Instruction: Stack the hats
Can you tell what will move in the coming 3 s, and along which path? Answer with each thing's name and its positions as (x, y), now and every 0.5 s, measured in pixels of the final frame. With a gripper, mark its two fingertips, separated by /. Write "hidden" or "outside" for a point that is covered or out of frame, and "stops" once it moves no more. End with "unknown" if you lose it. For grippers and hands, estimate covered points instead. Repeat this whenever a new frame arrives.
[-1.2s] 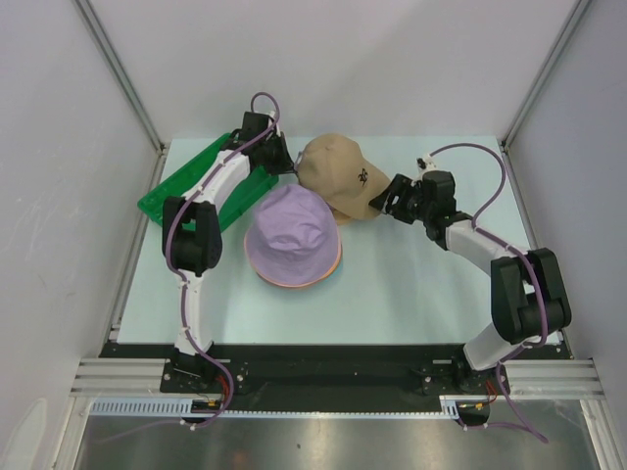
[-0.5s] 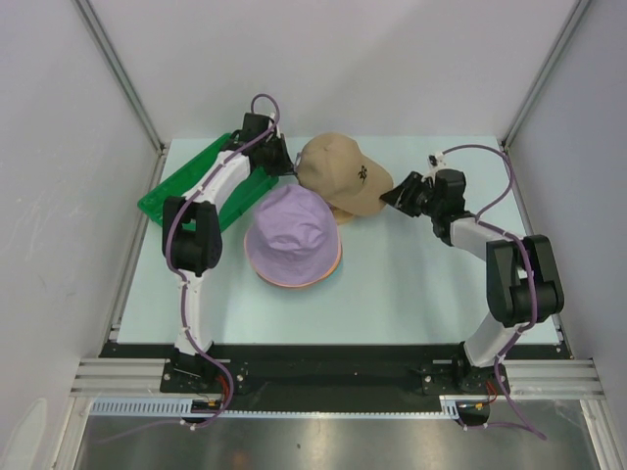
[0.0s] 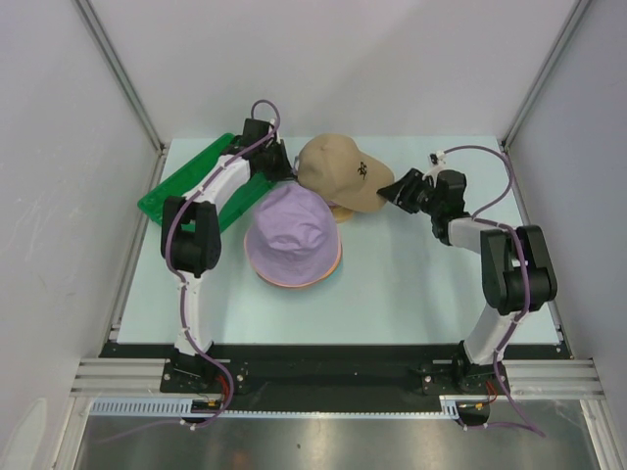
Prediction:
robot's left gripper: (296, 178)/(296, 178) (296, 178)/(296, 178) (294, 177)/(294, 177) (285, 176)/(293, 172) (264, 167)/(287, 156) (210, 178)/(239, 164) (169, 240)/(201, 223)
robot's right gripper: (379, 191)/(387, 195) (382, 182)/(382, 182) (381, 182)/(381, 182) (381, 186)/(390, 193) (387, 187)/(403, 196) (409, 187)/(432, 193) (418, 206)/(445, 212)

